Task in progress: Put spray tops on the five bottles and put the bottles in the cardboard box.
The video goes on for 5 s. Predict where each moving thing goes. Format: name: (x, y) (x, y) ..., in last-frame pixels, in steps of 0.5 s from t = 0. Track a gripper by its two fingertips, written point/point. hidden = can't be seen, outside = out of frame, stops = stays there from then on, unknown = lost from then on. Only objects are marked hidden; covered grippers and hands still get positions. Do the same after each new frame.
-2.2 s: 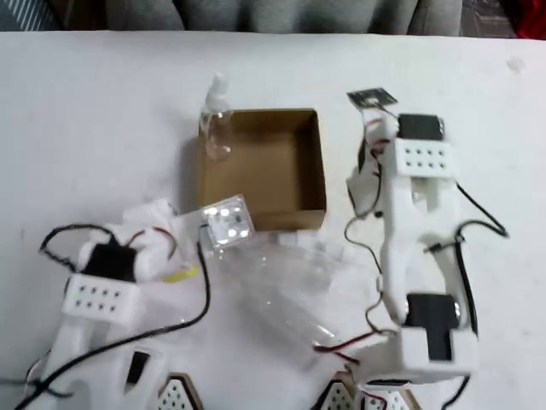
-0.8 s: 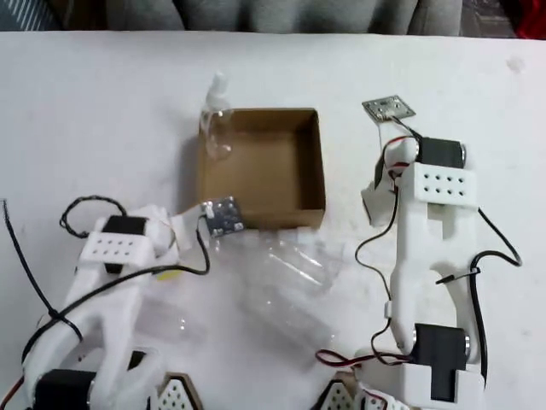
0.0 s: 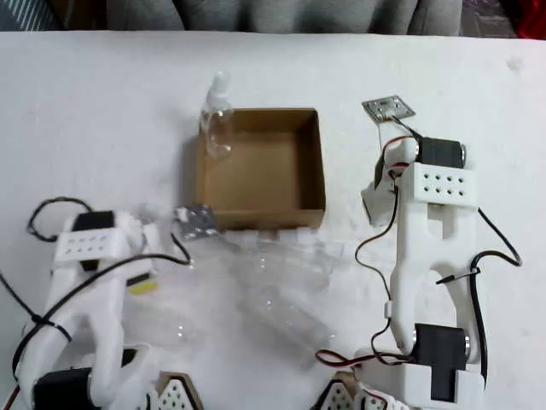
clear plastic bottle: (132, 275) (75, 266) (51, 280) (46, 270) (45, 257) (52, 255) (57, 255) (58, 255) (56, 259) (54, 263) (56, 264)
left gripper: (128, 256)/(158, 285) (64, 249)/(97, 272) (39, 264)/(75, 280) (35, 257)/(74, 277) (34, 244)/(74, 264) (42, 241)/(82, 258) (46, 239)/(87, 255) (46, 240)/(85, 254) (42, 240)/(87, 251) (37, 241)/(89, 248) (39, 244)/(87, 250)
right gripper: (375, 195)/(388, 186) (375, 195)/(388, 186) (373, 195)/(386, 186) (372, 195)/(385, 186) (370, 195)/(383, 186) (366, 195)/(380, 186) (365, 195)/(378, 186) (359, 197)/(373, 188) (347, 201)/(361, 193) (341, 203)/(356, 195) (339, 203)/(355, 195)

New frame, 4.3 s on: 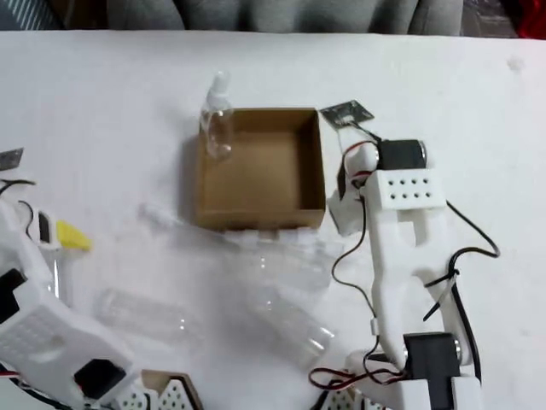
clear plastic bottle: (53, 263) (55, 264) (57, 264) (55, 265) (30, 258) (13, 253) (8, 248) (3, 244) (4, 244) (7, 243) (22, 232)
left gripper: (37, 239)/(90, 248) (38, 243)/(88, 249) (40, 246)/(85, 251) (38, 249)/(81, 253) (15, 248)/(57, 250) (1, 245)/(38, 246) (1, 239)/(30, 239) (0, 234)/(23, 234) (0, 234)/(24, 234) (1, 232)/(29, 233) (9, 224)/(45, 226)
right gripper: (341, 203)/(356, 195) (340, 203)/(355, 195) (338, 203)/(355, 195) (328, 212)/(346, 202) (256, 248)/(272, 234) (202, 264)/(216, 246) (174, 250)/(190, 231) (151, 239)/(168, 218) (147, 238)/(166, 217) (154, 223)/(173, 203) (179, 210)/(199, 190)

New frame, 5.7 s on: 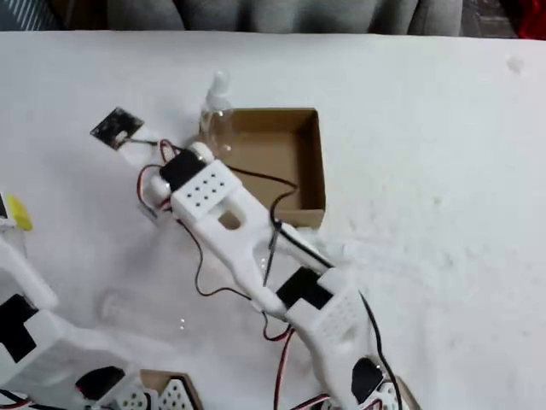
clear plastic bottle: (10, 234) (2, 244) (2, 244) (2, 244) (24, 241) (51, 237) (92, 228) (133, 219) (154, 211) (148, 204) (142, 189)
white spray top: (173, 222) hidden hidden hidden hidden hidden hidden hidden (372, 94) (319, 65) (255, 32)
left gripper: (0, 228)/(32, 229) (0, 237)/(13, 237) (0, 237)/(12, 236) (0, 237)/(14, 236) (13, 225)/(41, 226) (29, 210)/(73, 212) (71, 204)/(117, 206) (113, 198)/(160, 199) (135, 190)/(183, 189) (128, 182)/(175, 179) (119, 163)/(168, 159)
right gripper: (165, 215)/(188, 195) (162, 225)/(184, 206) (166, 230)/(184, 212) (164, 224)/(179, 209) (196, 202)/(213, 189) (236, 178)/(258, 165) (290, 149)/(315, 141) (343, 120)/(373, 116) (353, 86)/(391, 85) (291, 55)/(348, 55) (218, 16)/(287, 12)

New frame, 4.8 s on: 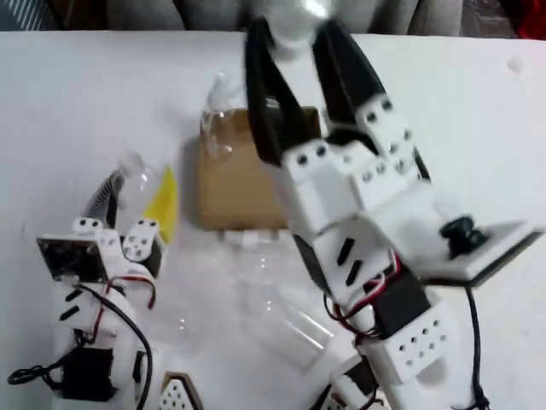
clear plastic bottle: (143, 195) (141, 179) (153, 187) (160, 191) (160, 190) (160, 190) (160, 190) (160, 190) (159, 190) stops
white spray top: (294, 30) (196, 34) (173, 50) (156, 58) (148, 52) (141, 48) (140, 50) (139, 52) (134, 60) (128, 71) (132, 104)
left gripper: (119, 170)/(168, 166) (119, 153)/(169, 149) (136, 160)/(184, 161) (146, 165)/(193, 168) (145, 165)/(192, 167) (144, 165)/(192, 167) (144, 165)/(192, 167) (143, 165)/(191, 167) (142, 165)/(190, 167) (140, 165)/(187, 167) (137, 168)/(186, 167)
right gripper: (258, 19)/(325, 20) (156, 13)/(230, 0) (141, 43)/(196, 22) (129, 58)/(171, 33) (124, 51)/(162, 29) (120, 47)/(154, 26) (118, 49)/(152, 29) (117, 52)/(151, 32) (113, 60)/(146, 42) (109, 73)/(140, 57) (116, 112)/(146, 95)

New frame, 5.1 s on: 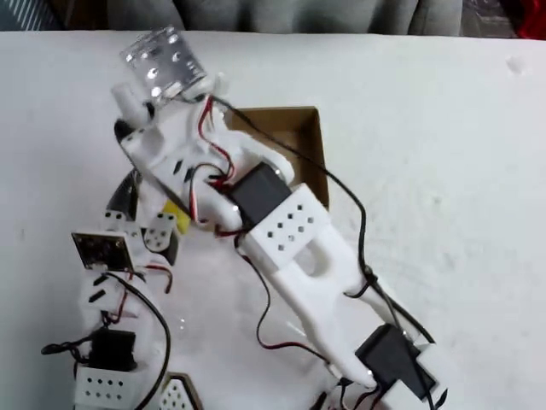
white spray top: (134, 113) (140, 125) (145, 137) (151, 149) (145, 149) stops
right gripper: (119, 122)/(148, 104) (133, 107)/(160, 92) (148, 92)/(171, 80) (162, 77)/(182, 68) (144, 114)/(164, 102) (159, 72)/(172, 65) (132, 83)/(146, 78) (149, 101)/(163, 94) (166, 119)/(179, 110) (295, 155)/(311, 145) (372, 255)/(386, 248)

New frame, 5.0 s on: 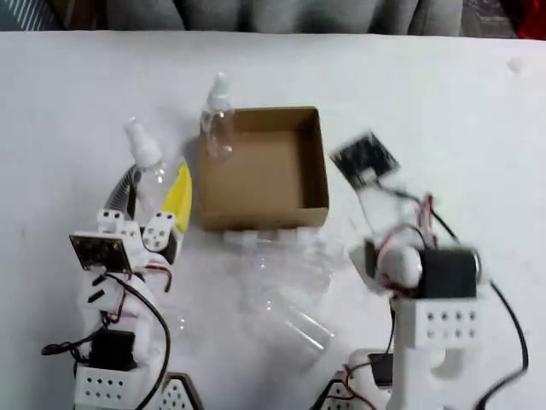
clear plastic bottle: (156, 191) (152, 181) (160, 174) (179, 142) (205, 133) (218, 139) (218, 142) (218, 145) (203, 155) (187, 165) (171, 175)
white spray top: (144, 148) (133, 143) (139, 143) (165, 94) (197, 81) (215, 90) (217, 94) (218, 97) (194, 103) (170, 108) (146, 114)
left gripper: (136, 165)/(185, 162) (125, 156)/(180, 150) (128, 153)/(196, 146) (156, 110)/(219, 113) (186, 101)/(237, 105) (203, 106)/(248, 109) (204, 111)/(248, 115) (206, 116)/(248, 120) (188, 127)/(230, 127) (170, 137)/(212, 134) (152, 148)/(194, 140)
right gripper: (372, 255)/(386, 248) (384, 299)/(397, 299) (379, 305)/(392, 305) (377, 308)/(390, 308) (377, 308)/(390, 308) (376, 308)/(389, 308) (365, 296)/(377, 293) (353, 284)/(365, 278) (297, 273)/(307, 267) (242, 261)/(250, 255) (186, 249)/(192, 243)

